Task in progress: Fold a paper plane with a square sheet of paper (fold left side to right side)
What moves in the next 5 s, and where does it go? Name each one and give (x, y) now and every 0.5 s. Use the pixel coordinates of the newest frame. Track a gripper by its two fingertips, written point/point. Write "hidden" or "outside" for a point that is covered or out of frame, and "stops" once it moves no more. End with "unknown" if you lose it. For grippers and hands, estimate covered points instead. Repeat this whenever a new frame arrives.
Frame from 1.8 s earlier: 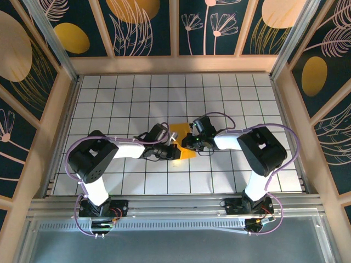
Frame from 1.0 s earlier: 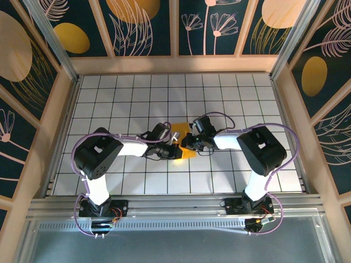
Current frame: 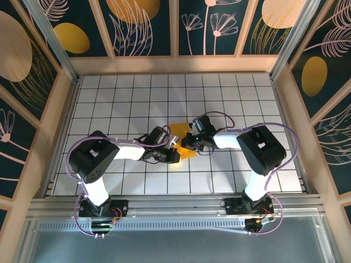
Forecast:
orange sheet of paper: (182, 141) (182, 141) (182, 141) (181, 139) (179, 137) (178, 128) (179, 112) (178, 100) (175, 101) (178, 102) (182, 109)
robot's left gripper: (180, 161)/(180, 161) (170, 148)/(173, 147) (173, 143)/(177, 142) (172, 139)/(172, 139) (172, 137)/(172, 137) (161, 131)/(169, 128) (155, 118)/(162, 114) (166, 115)/(169, 111) (170, 113)/(170, 112) (170, 113)/(170, 113) (180, 120)/(180, 120)
robot's right gripper: (182, 146)/(183, 146) (179, 141)/(183, 142) (189, 131)/(197, 134) (186, 138)/(193, 141) (178, 137)/(182, 139) (180, 132)/(181, 132) (188, 106)/(188, 106) (181, 104)/(181, 104) (178, 105)/(178, 105) (181, 107)/(183, 107) (216, 111)/(229, 114)

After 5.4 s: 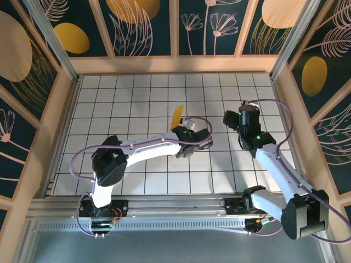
orange sheet of paper: (177, 128) (174, 141) (179, 140) stops
robot's left gripper: (173, 136)/(173, 136) (174, 149)/(176, 150) (186, 139)/(196, 141) (163, 130)/(173, 126) (159, 133)/(169, 130) (163, 138)/(171, 135) (167, 144)/(173, 142) (168, 145)/(173, 143) (170, 144)/(174, 142) stops
robot's right gripper: (229, 114)/(244, 119) (227, 117)/(240, 122) (219, 121)/(232, 126) (198, 135)/(199, 136) (189, 142)/(189, 142) (188, 142)/(188, 142) (188, 141)/(188, 141) (188, 141)/(188, 141) (188, 141)/(188, 141) (187, 138)/(192, 138) (175, 154)/(184, 148)

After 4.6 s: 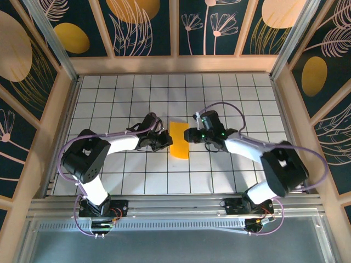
robot's left gripper: (172, 144)/(172, 144) (172, 144)/(172, 144) (172, 144)/(172, 144) (171, 144)/(173, 144) (163, 136)/(167, 133) (172, 134)/(173, 133) (175, 140)/(176, 140) stops
robot's right gripper: (185, 135)/(192, 135) (172, 162)/(181, 153) (170, 159)/(178, 151) (173, 154)/(173, 154) (175, 154)/(175, 154) (174, 156)/(174, 156) (177, 154)/(178, 154) (184, 153)/(184, 153) (186, 151)/(186, 150) stops

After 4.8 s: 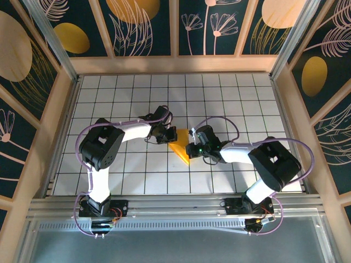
robot's left gripper: (175, 140)/(175, 140) (175, 140)/(175, 140) (175, 140)/(175, 140) (175, 140)/(175, 140) (175, 140)/(175, 140) (174, 140)/(175, 140) (168, 125)/(170, 125) (178, 147)/(178, 147) (178, 150)/(178, 150) stops

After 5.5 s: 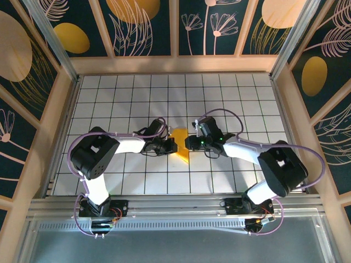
robot's right gripper: (186, 144)/(190, 143) (182, 156)/(182, 156) (183, 161)/(183, 161) (184, 162)/(184, 162) (184, 162)/(184, 162) (183, 163)/(183, 163) (186, 167)/(186, 167) (184, 160)/(184, 160) stops

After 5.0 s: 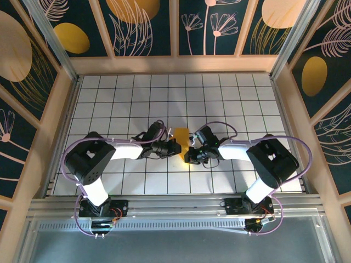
robot's left gripper: (182, 151)/(182, 151) (182, 154)/(182, 154) (181, 154)/(181, 154) (178, 151)/(178, 151) (169, 143)/(169, 143) (162, 137)/(162, 137) (178, 147)/(178, 147) stops
robot's right gripper: (185, 162)/(186, 162) (185, 162)/(185, 162) (186, 162)/(186, 162) (186, 162)/(186, 162) (185, 162)/(185, 162) (185, 162)/(185, 162) (185, 162)/(185, 162) (185, 161)/(185, 161) (179, 155)/(179, 155) (179, 156)/(179, 156) (180, 158)/(181, 158)

